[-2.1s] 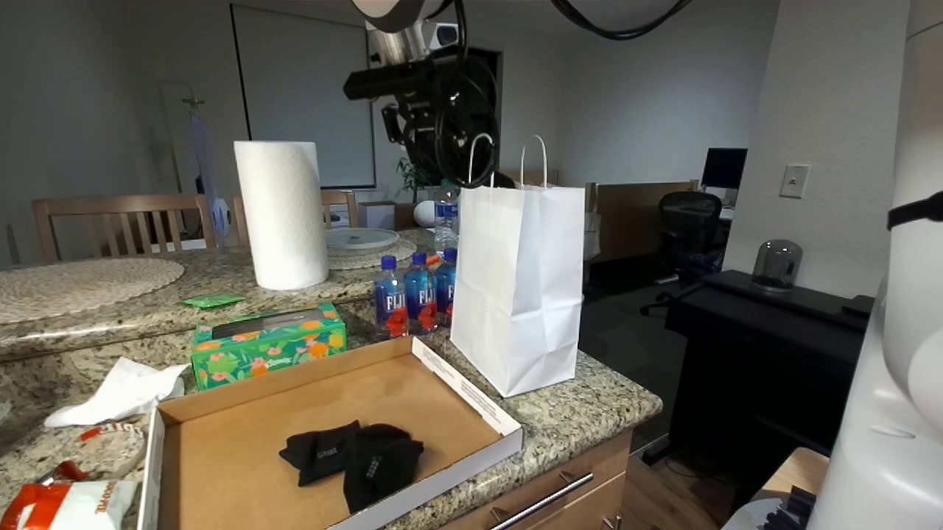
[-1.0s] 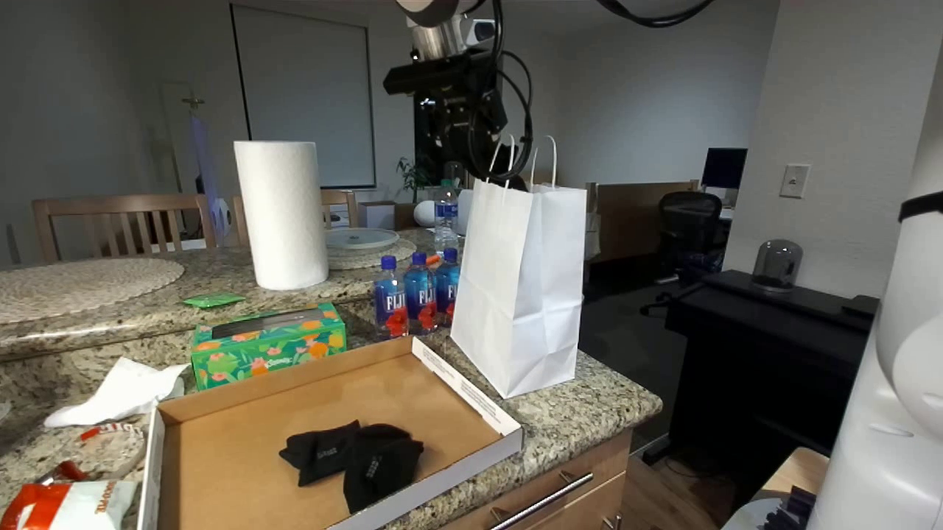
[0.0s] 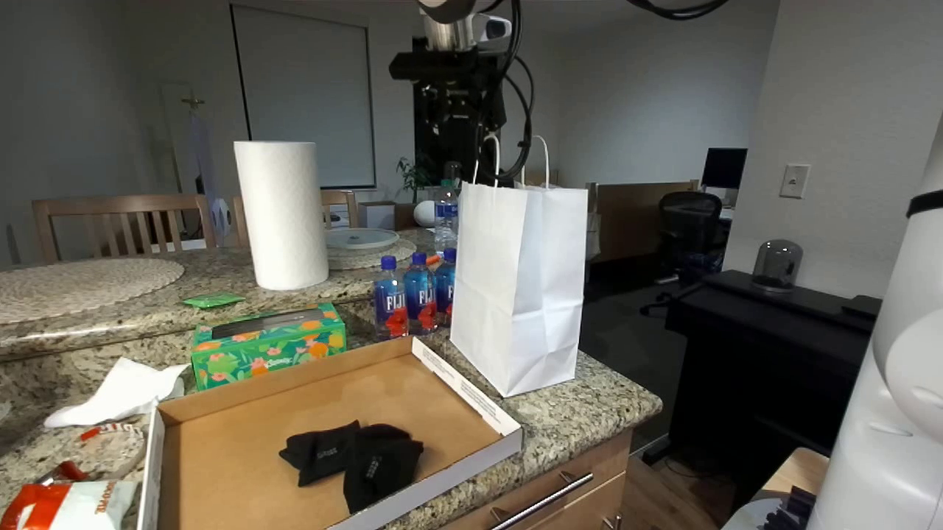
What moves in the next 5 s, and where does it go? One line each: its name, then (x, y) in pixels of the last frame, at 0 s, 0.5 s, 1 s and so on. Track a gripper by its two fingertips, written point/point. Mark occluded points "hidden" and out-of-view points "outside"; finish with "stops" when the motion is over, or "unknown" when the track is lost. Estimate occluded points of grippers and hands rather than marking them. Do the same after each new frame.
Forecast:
gripper: (489, 150)/(448, 147) (457, 153)/(414, 146) (429, 176)/(383, 174) (436, 185)/(390, 186) (454, 178)/(407, 183) (465, 169)/(417, 175) (482, 172)/(435, 180) (498, 163)/(451, 169) (505, 153)/(458, 158) (487, 155)/(443, 152) (470, 170)/(429, 164)

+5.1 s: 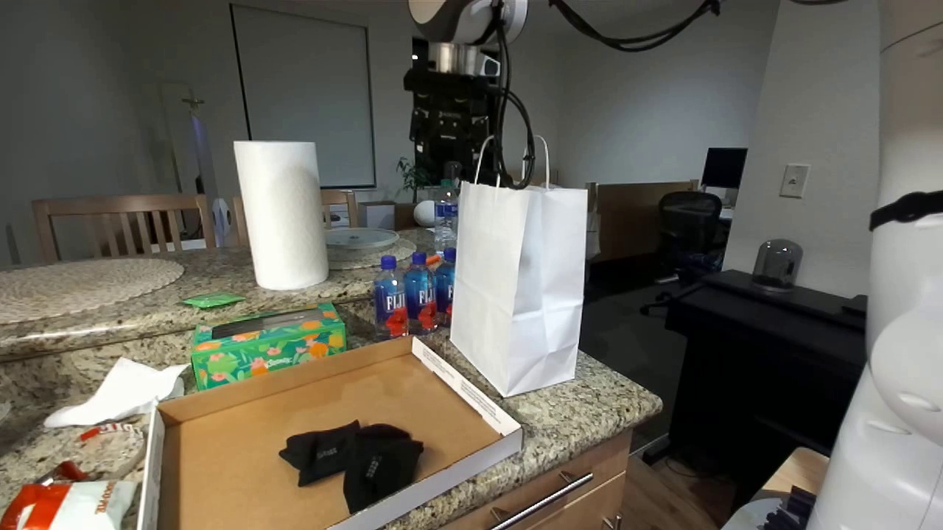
gripper: (469, 171)/(428, 166) (467, 176)/(426, 171) (479, 178)/(435, 176) (501, 166)/(453, 167) (499, 153)/(452, 153) (467, 115)/(419, 122) (426, 117)/(370, 128) (421, 195)/(369, 215) (403, 242)/(350, 266) (395, 265)/(341, 292) (394, 271)/(340, 297)

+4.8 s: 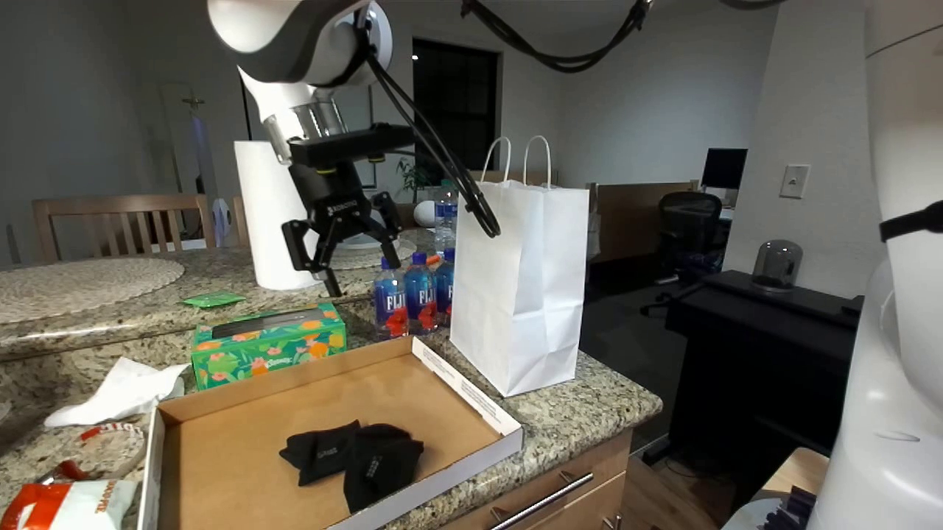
gripper: (395, 269)/(341, 295) (393, 280)/(337, 306) (379, 328)/(317, 351) (374, 348)/(311, 371) (374, 351)/(311, 375) (375, 360)/(313, 385) (381, 383)/(319, 410) (380, 407)/(318, 437) (376, 418)/(313, 450) (379, 434)/(316, 468) (370, 444)/(334, 464)

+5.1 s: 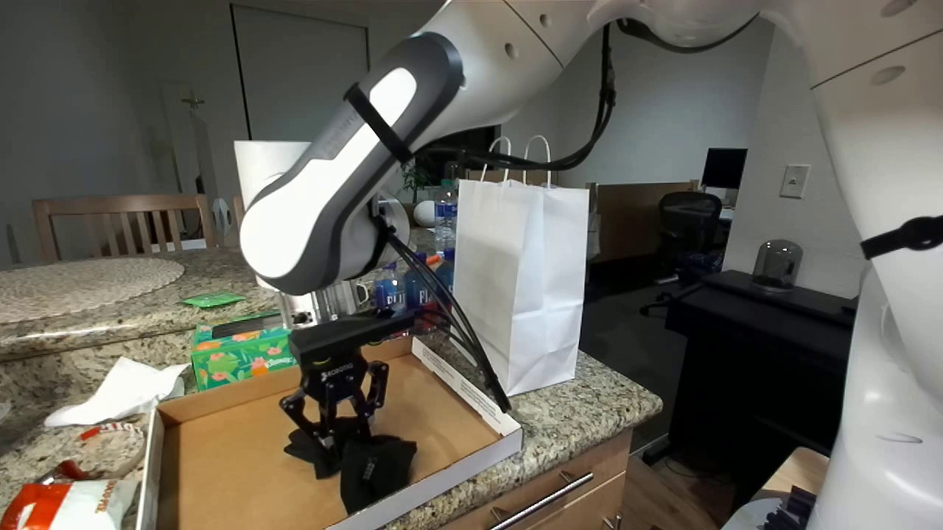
black sock: (329, 448) (337, 434) (339, 418) (334, 383) (331, 344) (334, 303) (342, 253) (346, 238) (351, 208) (387, 79) (441, 19)
black sock: (374, 468) (377, 463) (377, 456) (362, 438) (351, 385) (351, 343) (357, 295) (361, 282) (364, 254) (396, 136) (446, 68)
gripper: (368, 444)/(340, 459) (365, 435)/(356, 440) (366, 416)/(357, 421) (361, 383)/(352, 387) (357, 343)/(348, 347) (358, 306)/(349, 309) (365, 259)/(356, 261) (370, 245)/(361, 246) (370, 221)/(361, 222) (406, 92)/(397, 92) (457, 32)/(449, 31)

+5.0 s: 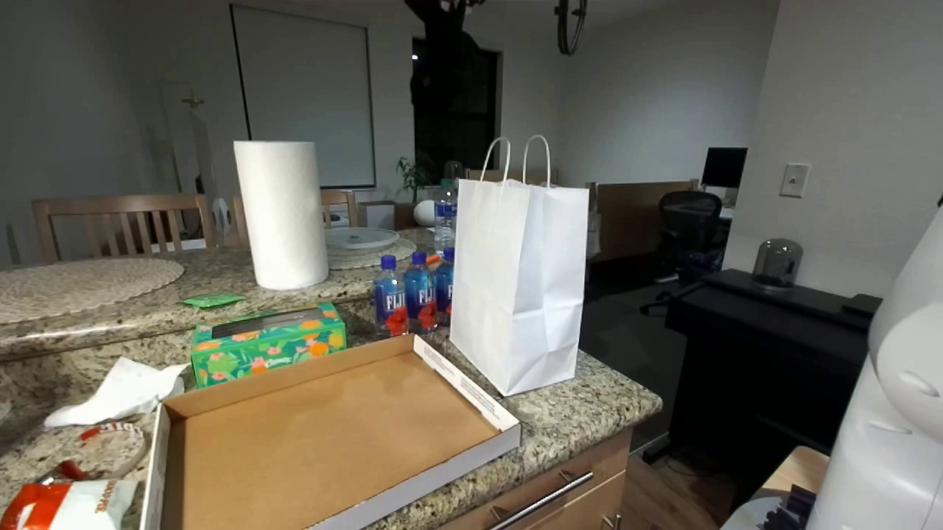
black sock: (441, 19) (490, 27) (509, 56) (500, 95) (494, 109) (477, 150) (464, 181) stops
black sock: (446, 68) (495, 70) (513, 97) (505, 134) (502, 141) hidden hidden hidden hidden hidden hidden
gripper: (457, 32)/(449, 31) (505, 36)/(498, 35) (522, 65)/(515, 64) (507, 105)/(501, 106) (509, 108)/(498, 110) (524, 87)/(489, 90) (526, 77)/(480, 80) (473, 83)/(427, 74) (436, 128)/(391, 124) (459, 153)/(415, 159) (473, 166)/(430, 177)

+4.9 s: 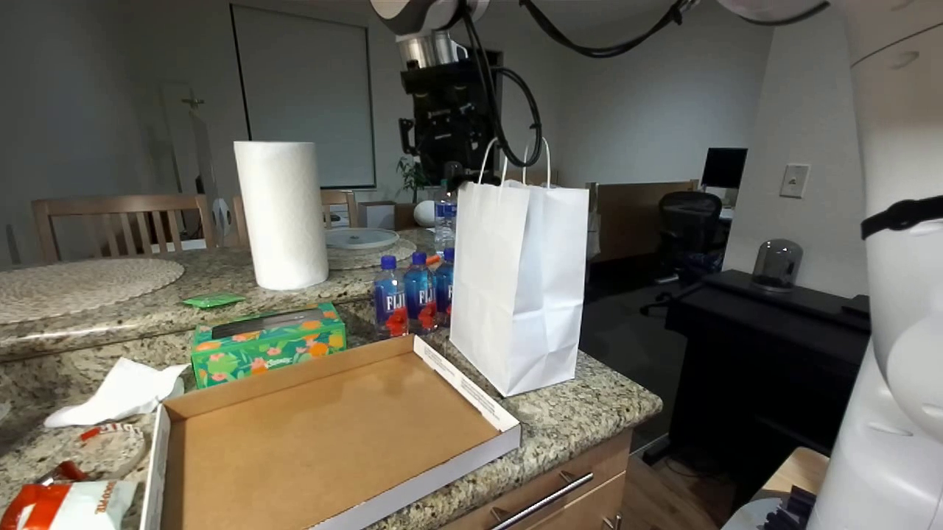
black sock: (464, 181) (464, 181) (458, 181) (459, 176) (461, 156) (463, 132) (469, 114) (484, 105) (504, 98) (514, 110) hidden
gripper: (470, 164)/(428, 174) (477, 170)/(434, 184) (473, 177)/(444, 188) (462, 178)/(454, 180) (461, 168)/(457, 170) (462, 133)/(458, 133) (469, 113)/(465, 113) (479, 104)/(475, 104) (501, 94)/(497, 94) (510, 110)/(506, 110) (516, 120)/(511, 120)

